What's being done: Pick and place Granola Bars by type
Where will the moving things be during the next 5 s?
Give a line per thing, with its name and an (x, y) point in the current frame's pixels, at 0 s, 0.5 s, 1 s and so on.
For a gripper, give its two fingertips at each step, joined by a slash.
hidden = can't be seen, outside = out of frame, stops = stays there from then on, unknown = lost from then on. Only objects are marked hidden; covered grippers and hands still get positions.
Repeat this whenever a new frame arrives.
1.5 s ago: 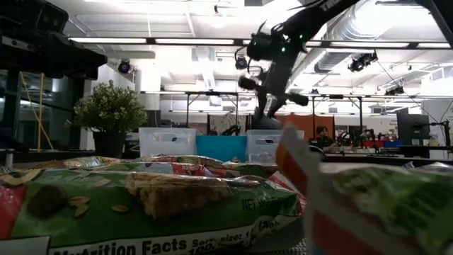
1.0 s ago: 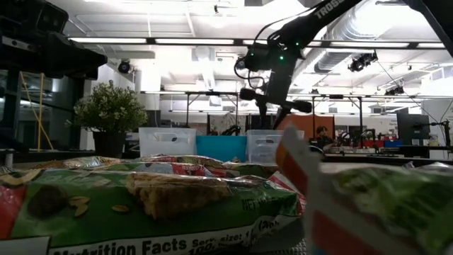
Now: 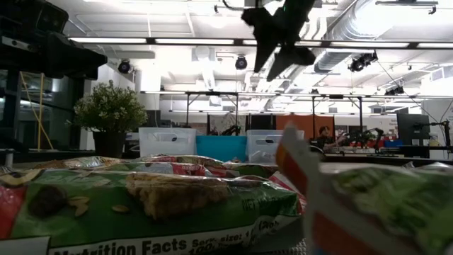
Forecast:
green and red granola bar: (258, 174) (258, 174) (258, 174) (258, 174) (258, 174) (258, 174) (268, 171) stops
right gripper: (256, 72)/(268, 81) (240, 65)/(259, 83) (225, 57)/(249, 85) (210, 50)/(240, 86) (197, 23)/(240, 84) (171, 49)/(219, 117) (211, 147)/(255, 183) (186, 114)/(240, 175) (204, 60)/(248, 115) (263, 110)/(302, 140) (291, 165)/(326, 172)

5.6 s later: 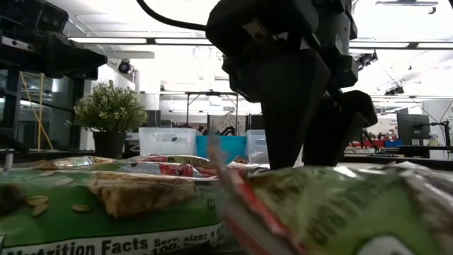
dark green granola bar: (117, 213) (92, 213) stops
light green granola bar: (345, 210) (297, 208) stops
green and red granola bar: (265, 174) hidden hidden hidden hidden (254, 51) (260, 36) (267, 43) (274, 68) (273, 104) (271, 129)
right gripper: (283, 188)/(315, 186) (287, 190)/(308, 186) (281, 191)/(294, 187) (269, 149)/(286, 144) (257, 95)/(279, 89) (246, 45)/(272, 38) (255, 32)/(271, 32) (265, 40)/(276, 43) (273, 67)/(281, 69) (274, 104)/(282, 105) (272, 128)/(280, 127)

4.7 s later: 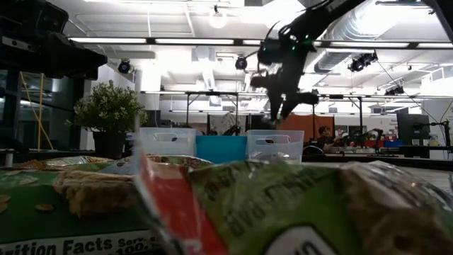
green and red granola bar: (271, 120) (271, 136) (271, 154) stops
right gripper: (273, 121)/(281, 121) (272, 131)/(280, 130) (268, 128)/(276, 128) (249, 92)/(258, 100) (228, 46)/(234, 60) (211, 13)/(216, 31) (190, 0)/(193, 13) (159, 0)/(159, 6) (150, 0)/(150, 2) outside outside

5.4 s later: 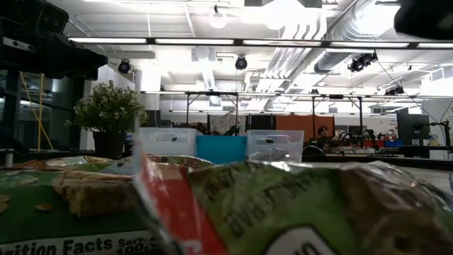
light green granola bar: (297, 210) (297, 210) (297, 210) (287, 210) (252, 196) (275, 207) (289, 211) (291, 211) stops
blue and white granola bar: hidden hidden hidden (447, 202) (441, 202) hidden (379, 62) (336, 73) (283, 87) (230, 100) (226, 122)
right gripper: outside outside outside outside outside outside (418, 60)/(382, 46) (363, 70)/(340, 61) (296, 83)/(287, 79) (228, 96)/(234, 97) (221, 117)/(229, 119)

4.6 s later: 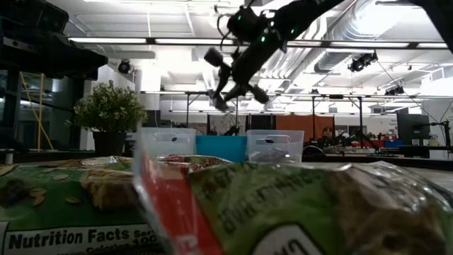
blue and white granola bar: (219, 103) (227, 127) hidden hidden hidden hidden hidden hidden hidden hidden hidden
right gripper: (214, 98)/(224, 101) (222, 121)/(231, 124) (214, 102)/(220, 108) (206, 83)/(210, 93) (198, 64)/(199, 77) (186, 75)/(184, 75) (190, 111)/(186, 109) (198, 134)/(188, 132) (201, 152)/(185, 150) (201, 167)/(185, 165) (207, 174)/(193, 171)

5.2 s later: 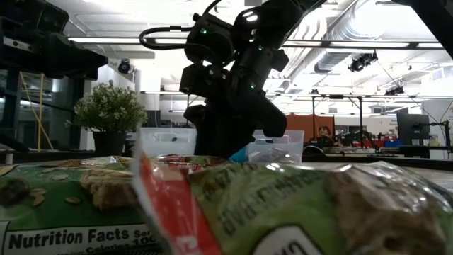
dark green granola bar: (93, 210) (103, 205) stops
blue and white granola bar: hidden (190, 159) (167, 70) (189, 77) (221, 108) (223, 121) hidden hidden hidden hidden hidden
right gripper: (205, 174)/(195, 171) (207, 166)/(198, 164) (175, 77)/(169, 73) (190, 80)/(191, 79) (217, 106)/(224, 110) (215, 121)/(225, 126) (201, 113)/(211, 121) (171, 69)/(177, 83) (149, 23)/(150, 34) (135, 4)/(139, 15) (127, 11)/(137, 29)

